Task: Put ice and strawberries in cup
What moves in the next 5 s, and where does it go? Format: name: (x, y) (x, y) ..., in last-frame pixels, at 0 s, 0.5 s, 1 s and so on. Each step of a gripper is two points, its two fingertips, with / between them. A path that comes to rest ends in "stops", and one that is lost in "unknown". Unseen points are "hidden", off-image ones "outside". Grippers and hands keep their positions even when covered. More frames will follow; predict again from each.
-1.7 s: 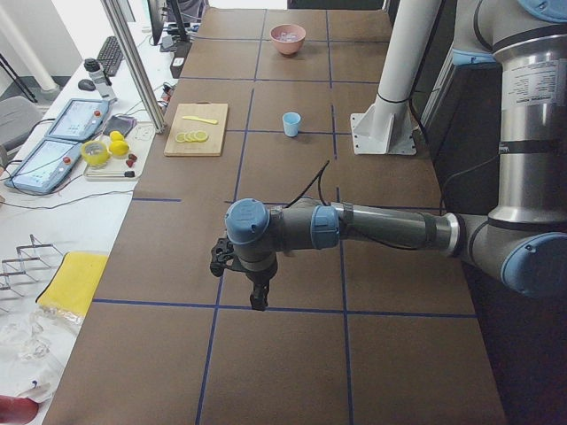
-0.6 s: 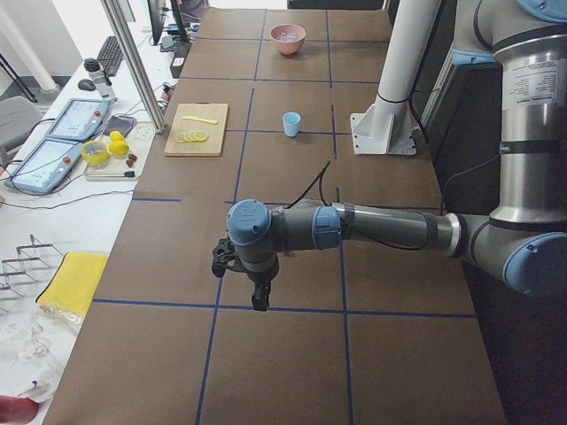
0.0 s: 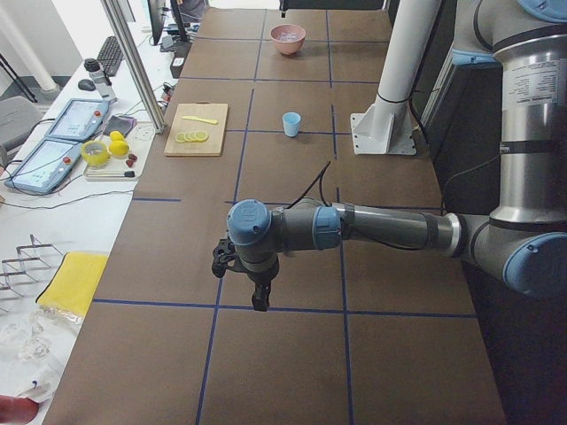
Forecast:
first clear ice cube: (285, 36) (285, 36) (285, 36) (285, 36) (285, 36) (285, 36) (285, 36) (284, 34) (284, 32) (283, 35) (281, 49)
robot's right gripper: (284, 20)/(282, 13) (282, 29)/(280, 21) (283, 33)/(281, 26) (282, 38)/(281, 30) (283, 38)/(282, 30) (285, 40)/(284, 32) (287, 40)/(286, 33) (287, 39)/(286, 35) (286, 38)/(285, 36) (283, 30)/(283, 28) (277, 27)/(277, 25)

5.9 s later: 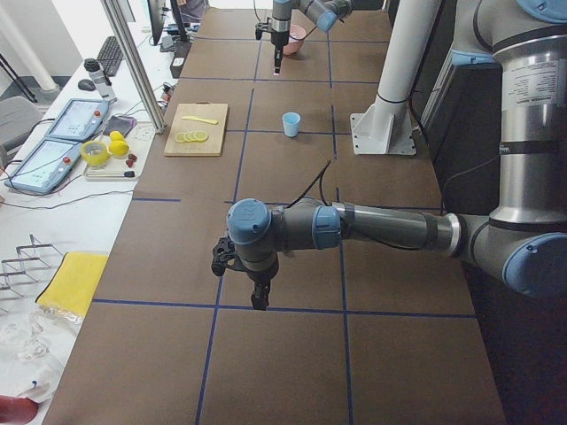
first clear ice cube: (276, 73) (283, 90) (289, 107) (292, 116) hidden hidden hidden hidden hidden hidden hidden
robot's right gripper: (279, 77)/(279, 74) (287, 109)/(288, 105) (293, 116)/(294, 112) (293, 118)/(295, 111) (289, 116)/(292, 103) (281, 90)/(281, 78) (277, 60)/(274, 51) (283, 37)/(277, 29) (290, 27)/(282, 20) (290, 30)/(282, 23) (292, 36)/(283, 29)

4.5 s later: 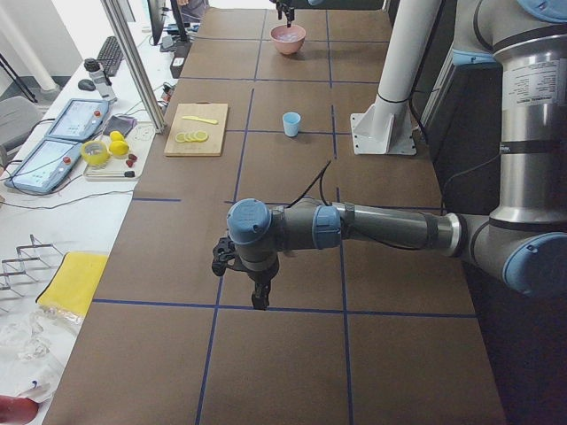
second clear ice cube: (291, 38) (291, 38) (291, 38) (291, 38) (291, 38) (291, 38) (287, 35) (280, 36) (272, 56) (270, 75) (280, 93)
robot's right gripper: (290, 30)/(282, 23) (291, 36)/(283, 29) (293, 39)/(285, 32) (294, 41)/(286, 34) (295, 42)/(288, 36) (293, 42)/(290, 40) (291, 40)/(288, 38) (280, 33)/(278, 30) (266, 45)/(266, 42) (272, 85)/(272, 81) (290, 108)/(291, 104)

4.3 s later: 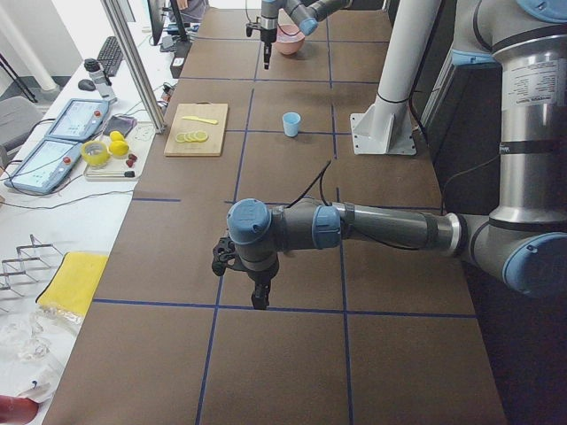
second clear ice cube: (267, 69) (277, 87) (287, 106) (292, 115) hidden hidden hidden hidden hidden hidden hidden
robot's right gripper: (268, 72)/(269, 69) (284, 104)/(285, 100) (294, 114)/(295, 110) (293, 117)/(294, 109) (292, 116)/(294, 104) (283, 97)/(283, 86) (279, 60)/(275, 50) (284, 36)/(278, 28) (290, 40)/(284, 32) (296, 39)/(291, 32) (297, 39)/(292, 32)

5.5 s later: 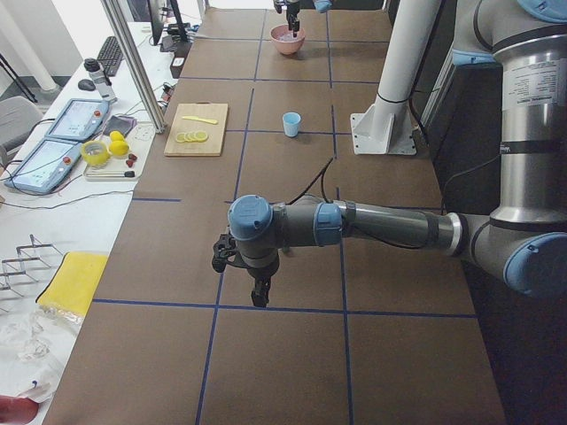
third clear ice cube: (294, 36) (294, 35) (286, 32) (274, 27) (272, 48) (276, 78) (282, 94) (287, 110) hidden hidden hidden
robot's left gripper: (265, 301)/(272, 269) (265, 300)/(272, 268) (264, 300)/(272, 268) (264, 300)/(272, 268) (265, 300)/(272, 268) (265, 300)/(272, 268) (266, 301)/(273, 269) (266, 301)/(273, 269) (265, 300)/(272, 268) (262, 293)/(270, 262) (253, 281)/(264, 251)
robot's right gripper: (296, 40)/(292, 34) (295, 39)/(293, 36) (291, 32)/(290, 29) (276, 25)/(275, 22) (268, 45)/(268, 43) (278, 84)/(278, 81) (288, 110)/(289, 106) (290, 113)/(291, 108) (288, 114)/(291, 101) (274, 95)/(275, 84) (258, 57)/(257, 48)

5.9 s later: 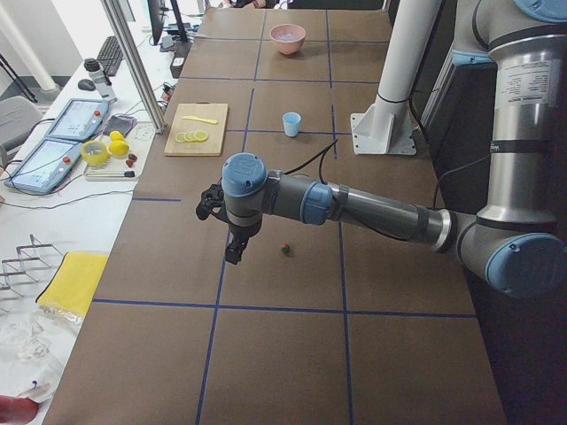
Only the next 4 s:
robot's left gripper: (237, 259)/(253, 231) (243, 248)/(258, 222) (255, 257)/(266, 232) (268, 253)/(275, 230) (278, 253)/(284, 231) (281, 258)/(286, 236) (283, 259)/(288, 237) (283, 257)/(288, 239) (284, 250)/(286, 242)
robot's right gripper: (279, 7)/(274, 0) (290, 3)/outside stops

